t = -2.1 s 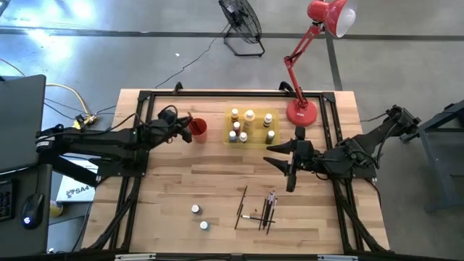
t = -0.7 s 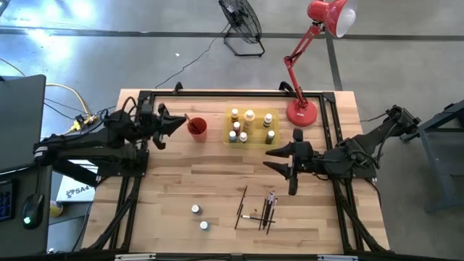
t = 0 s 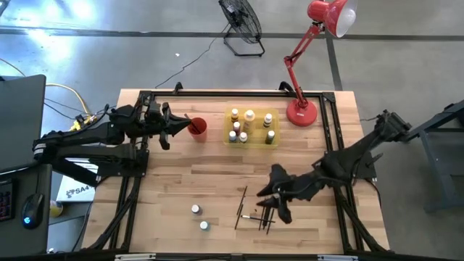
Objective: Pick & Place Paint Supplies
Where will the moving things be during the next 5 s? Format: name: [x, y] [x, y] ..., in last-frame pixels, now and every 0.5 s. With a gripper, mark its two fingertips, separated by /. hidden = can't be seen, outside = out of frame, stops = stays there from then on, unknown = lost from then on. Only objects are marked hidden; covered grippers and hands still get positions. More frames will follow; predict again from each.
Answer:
black paintbrush with silver ferrule: [258, 219] [258, 219] [258, 219] [258, 219] [258, 219] [258, 219] [258, 217] [260, 203] [258, 177] [248, 161] [239, 144]
robot's left gripper: [192, 121]/[192, 121] [192, 121]/[192, 121] [193, 122]/[193, 123] [193, 122]/[193, 123] [193, 123]/[193, 123] [193, 123]/[193, 123] [193, 123]/[193, 123] [192, 122]/[192, 122] [193, 123]/[193, 123] [203, 123]/[203, 128] [218, 128]/[216, 136]
robot's right gripper: [258, 204]/[257, 197] [259, 223]/[259, 219] [258, 226]/[258, 222] [257, 219]/[257, 216] [258, 222]/[258, 218] [258, 220]/[258, 219] [259, 219]/[260, 219] [262, 206]/[262, 206] [248, 170]/[248, 170] [239, 150]/[239, 150] [238, 145]/[238, 145]

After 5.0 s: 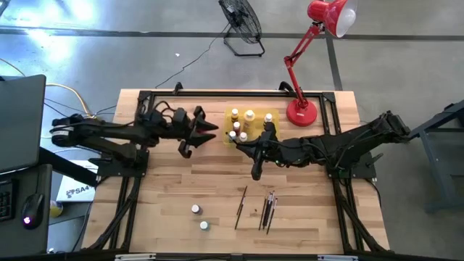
black paintbrush with silver ferrule: [239, 144] [239, 144] [239, 144] [239, 144] [239, 144] [239, 143] [231, 135] [209, 121] [199, 118] [196, 122] [196, 124]
robot's left gripper: [218, 128]/[216, 136] [238, 134]/[236, 142] [241, 139]/[238, 147] [241, 139]/[238, 146] [240, 141]/[240, 143] [240, 141]/[240, 142] [231, 131]/[231, 132] [205, 110]/[205, 111] [199, 115]/[199, 115] [197, 117]/[198, 118] [199, 120]/[200, 121]
robot's right gripper: [238, 145]/[238, 145] [238, 145]/[238, 145] [238, 145]/[238, 145] [238, 143]/[238, 143] [238, 143]/[238, 143] [238, 144]/[238, 142] [251, 149]/[254, 140] [260, 150]/[262, 143] stops

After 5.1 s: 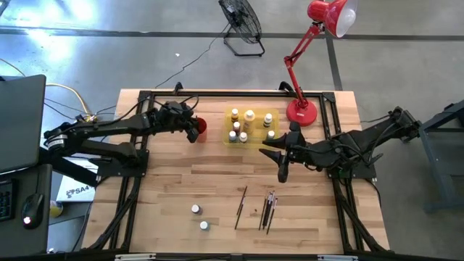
robot's left gripper: [200, 121]/[201, 121] [200, 118]/[203, 122] [213, 110]/[214, 116] [192, 142]/[189, 145] [165, 160]/[163, 161] [179, 145]/[179, 146] [185, 152]/[185, 152] [185, 161]/[185, 161] [187, 159]/[187, 159] [188, 154]/[188, 155] [188, 155]/[188, 155]
robot's right gripper: [260, 149]/[262, 143] [260, 149]/[262, 143] [259, 157]/[261, 151] [259, 157]/[261, 151] [260, 167]/[260, 161] [259, 165]/[259, 159] [265, 174]/[265, 169] [277, 173]/[281, 172] [278, 188]/[283, 187] [283, 194]/[289, 193] [278, 196]/[283, 197]

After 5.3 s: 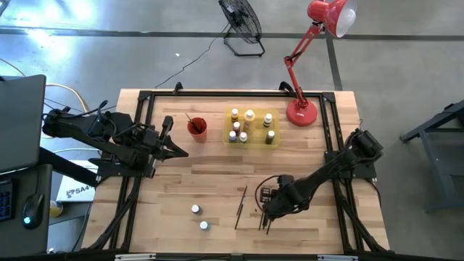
thin dark paintbrush: [272, 216] [271, 216] [271, 216] [270, 215] [272, 216] [273, 217] [276, 214] [274, 206] [252, 183] [234, 153] [229, 146]
robot's left gripper: [188, 155]/[188, 155] [188, 155]/[188, 155] [188, 155]/[188, 155] [188, 155]/[188, 155] [188, 155]/[188, 155] [188, 155]/[188, 155] [188, 155]/[188, 155] [180, 150]/[180, 150] [181, 143]/[181, 143] [181, 145]/[181, 145] [187, 145]/[187, 145]
robot's right gripper: [276, 198]/[282, 199] [276, 196]/[281, 197] [276, 197]/[278, 197] [276, 198]/[278, 198] [275, 199]/[277, 199] [277, 198]/[277, 199] [280, 196]/[280, 196] [273, 185]/[273, 185] [250, 162]/[250, 162] [233, 131]/[233, 131] [225, 123]/[225, 123]

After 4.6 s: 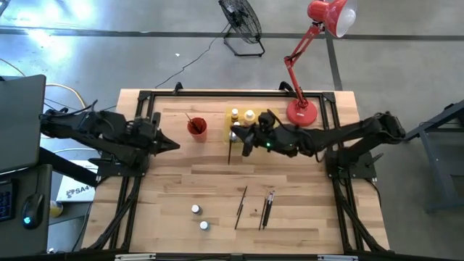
thin dark paintbrush: [231, 146] [228, 146] [226, 146] [224, 146] [224, 146] [224, 146] [224, 146] [224, 146] [214, 136] [202, 124] [195, 118]
robot's left gripper: [180, 146]/[180, 146] [192, 146]/[192, 146] [209, 139]/[209, 145] [223, 137]/[221, 142] [228, 136]/[226, 142] [228, 139]/[227, 142] [228, 140]/[227, 141] [228, 141]/[228, 141] [227, 140]/[227, 141] [205, 121]/[205, 121] [196, 108]/[196, 109]
robot's right gripper: [231, 127]/[231, 127] [224, 125]/[224, 125] [223, 131]/[223, 131] [223, 132]/[223, 132] [223, 132]/[223, 132] [223, 132]/[223, 132] [223, 132]/[223, 132] [223, 132]/[223, 132] [225, 138]/[225, 135] [239, 145]/[240, 138] [245, 151]/[246, 146]

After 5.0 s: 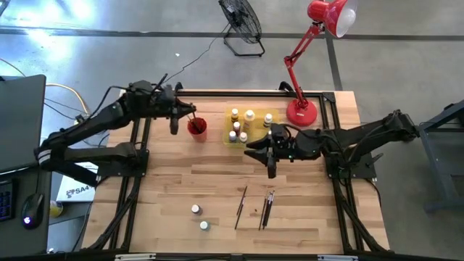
robot's left gripper: [196, 108]/[196, 109] [197, 116]/[197, 116] [195, 119]/[196, 120] [196, 112]/[198, 116] [194, 112]/[194, 114] [184, 114]/[184, 114] stops
robot's right gripper: [245, 151]/[246, 146] [245, 150]/[246, 145] [245, 150]/[246, 145] [245, 150]/[246, 145] [244, 152]/[245, 148] [249, 155]/[250, 153] [270, 176]/[274, 176] [274, 192]/[279, 192] [273, 188]/[277, 189] stops

